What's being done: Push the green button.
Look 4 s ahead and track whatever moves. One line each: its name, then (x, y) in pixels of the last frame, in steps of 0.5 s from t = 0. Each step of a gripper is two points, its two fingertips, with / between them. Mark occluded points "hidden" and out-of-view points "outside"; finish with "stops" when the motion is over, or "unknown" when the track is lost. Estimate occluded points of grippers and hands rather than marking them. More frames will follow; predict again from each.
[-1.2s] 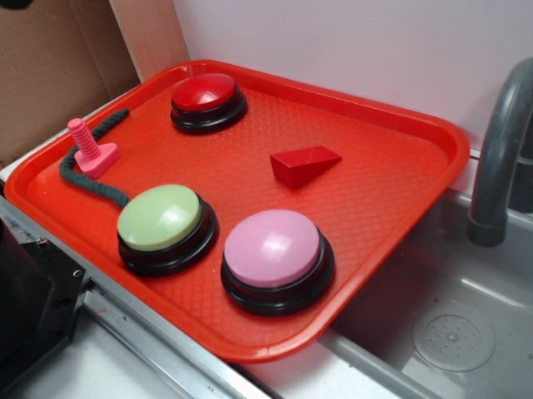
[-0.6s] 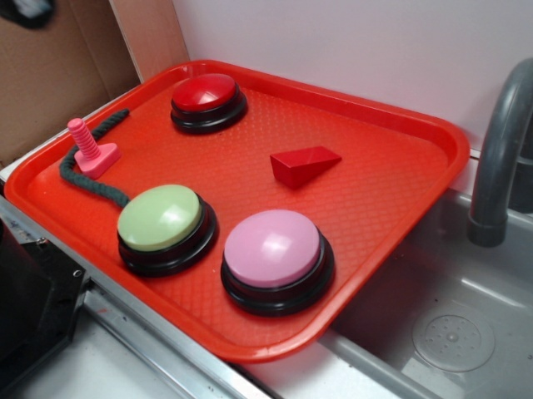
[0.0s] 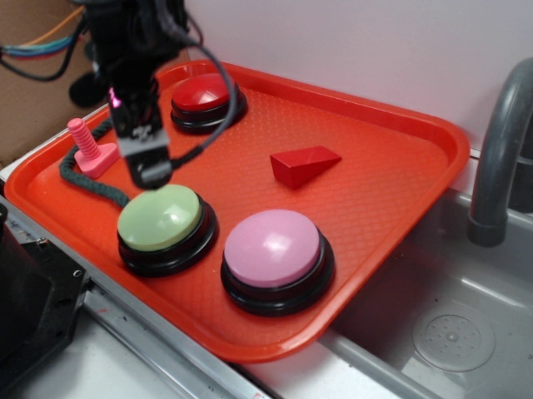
green button: (167, 230) (167, 230) (167, 230) (168, 231) (174, 223) (186, 208) stops
robot's right gripper: (133, 120)/(156, 172) (96, 192)/(116, 240) (96, 193)/(116, 241) (114, 202)/(141, 243) (127, 209)/(153, 248) (116, 178)/(143, 217) (113, 162)/(141, 196) (118, 145)/(146, 176) (119, 124)/(149, 155)

